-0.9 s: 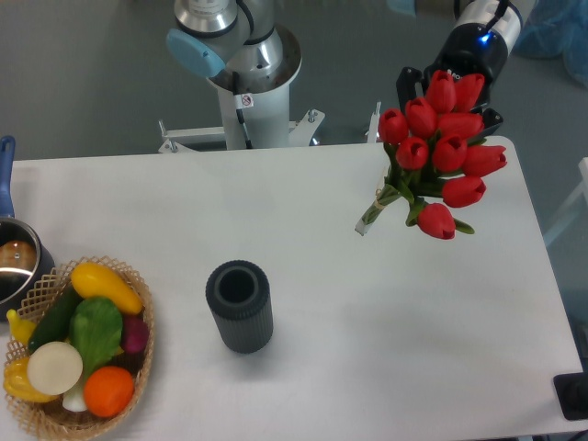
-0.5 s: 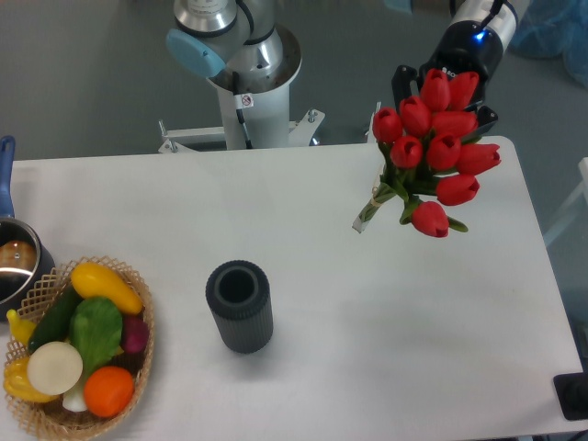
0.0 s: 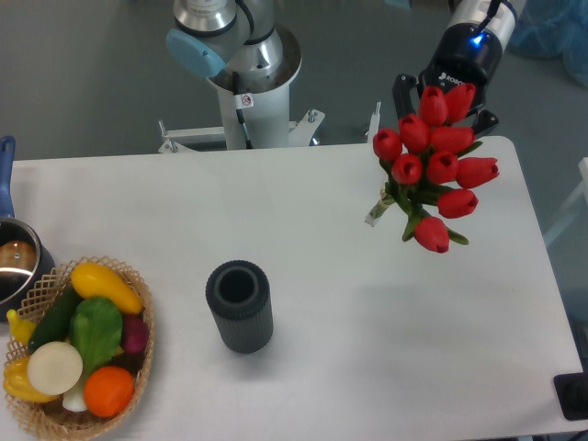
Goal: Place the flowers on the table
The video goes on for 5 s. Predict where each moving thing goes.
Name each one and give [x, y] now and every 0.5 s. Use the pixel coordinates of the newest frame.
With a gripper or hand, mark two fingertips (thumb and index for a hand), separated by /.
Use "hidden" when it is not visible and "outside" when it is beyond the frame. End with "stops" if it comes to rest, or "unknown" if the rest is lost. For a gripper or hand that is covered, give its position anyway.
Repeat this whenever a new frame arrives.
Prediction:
red tulip bouquet: [430, 166] [432, 182] [430, 205] [414, 231] [386, 254] [357, 269] [348, 277] [342, 283] [334, 278] stops
dark gray ribbed vase: [240, 306] [240, 306] [240, 306] [240, 306] [240, 306] [240, 306] [240, 306] [240, 306] [240, 306] [233, 314] [227, 322]
human hand: outside outside outside outside outside outside outside outside [231, 352]/[290, 318] [215, 346]/[269, 316] outside
gripper: [420, 167]/[406, 160] [427, 176]/[412, 171] [430, 195]/[417, 191] [420, 218]/[407, 214] [397, 243]/[386, 239] [358, 264]/[348, 259] [349, 271]/[340, 265] [357, 279]/[339, 268] [374, 284]/[344, 266] [429, 268]/[379, 247] [468, 244]/[417, 223]

